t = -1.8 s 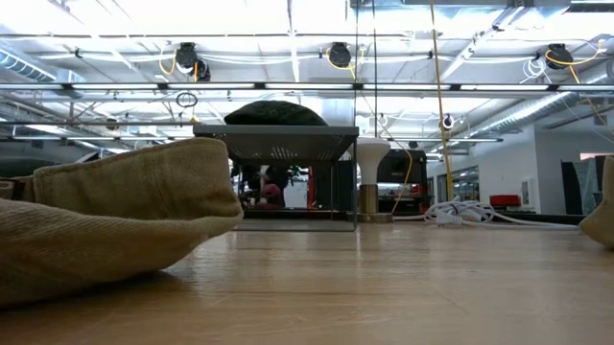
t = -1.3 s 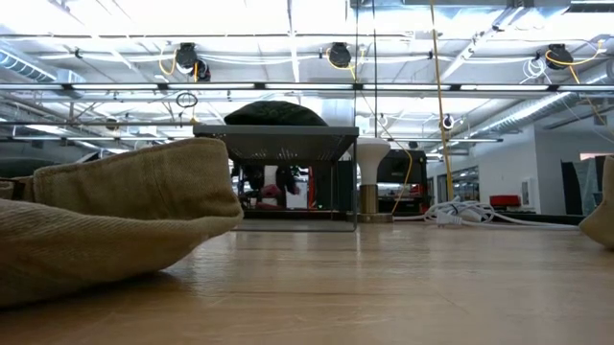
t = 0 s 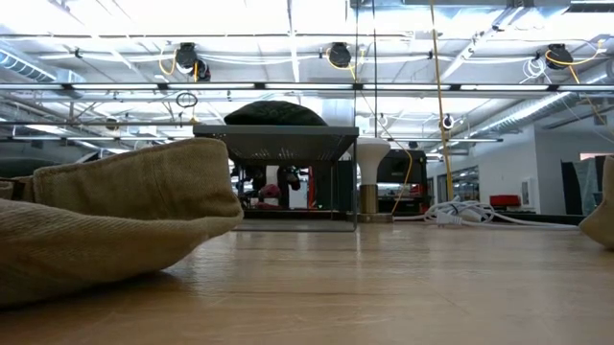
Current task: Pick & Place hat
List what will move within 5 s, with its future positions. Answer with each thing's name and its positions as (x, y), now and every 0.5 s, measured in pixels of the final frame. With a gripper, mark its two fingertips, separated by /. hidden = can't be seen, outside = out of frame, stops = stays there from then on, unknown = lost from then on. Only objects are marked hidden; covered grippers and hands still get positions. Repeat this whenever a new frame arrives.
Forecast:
tan baseball cap: hidden hidden hidden hidden hidden (293, 4) (313, 14) (311, 42) (290, 64) (279, 78) (275, 88)
robot's right gripper: outside outside outside outside outside outside outside outside (284, 17)/(284, 17) (274, 44)/(274, 44) (276, 64)/(276, 64)

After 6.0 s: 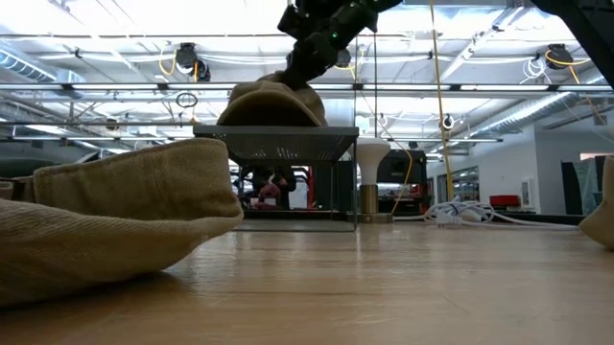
robot's right gripper: (272, 94)/(272, 94) (275, 90)/(273, 90) (273, 62)/(275, 64) (277, 59)/(281, 67) (332, 2)/(336, 22) outside/(411, 2) outside/(490, 17) outside outside outside outside

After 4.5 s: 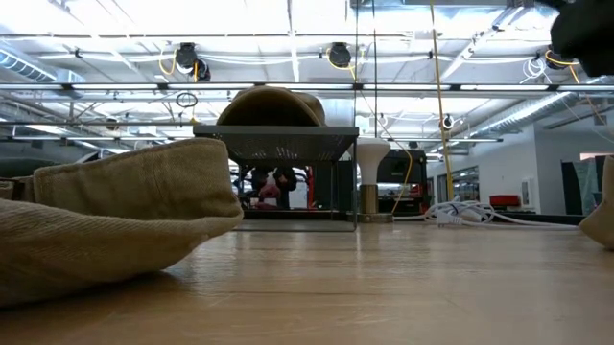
tan baseball cap: (603, 213) (603, 213) (603, 213) (603, 215) (583, 184) (559, 121) (514, 70) (465, 24) hidden hidden hidden

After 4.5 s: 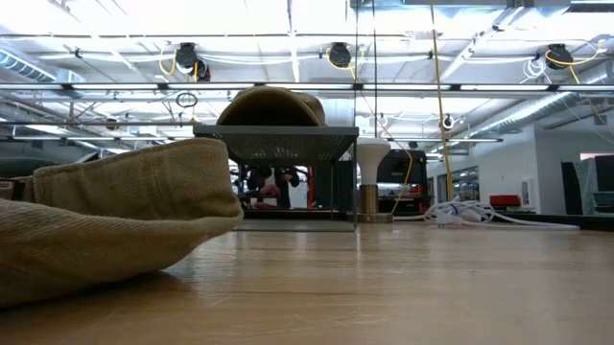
tan baseball cap: hidden hidden (307, 2) (306, 3) (305, 4) (297, 7) (217, 7) (235, 4) (210, 13) (223, 29) (250, 34)

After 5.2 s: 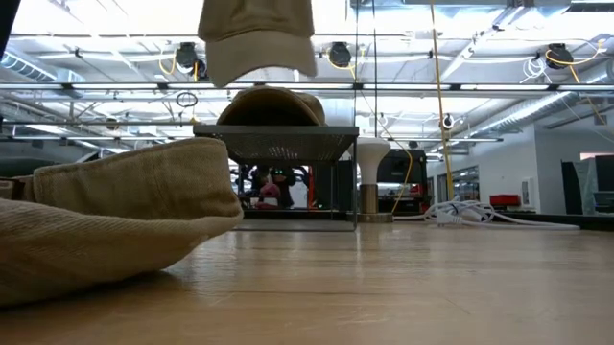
tan baseball cap: (258, 32) (266, 55) (272, 76) (273, 89) (274, 96) stops
robot's left gripper: outside (276, 15)/(276, 14) (284, 48)/(284, 48) (284, 75)/(284, 76) (287, 102)/(287, 102) (294, 111)/(295, 111) (286, 108)/(288, 110) (281, 64)/(285, 63) (256, 1)/outside outside outside

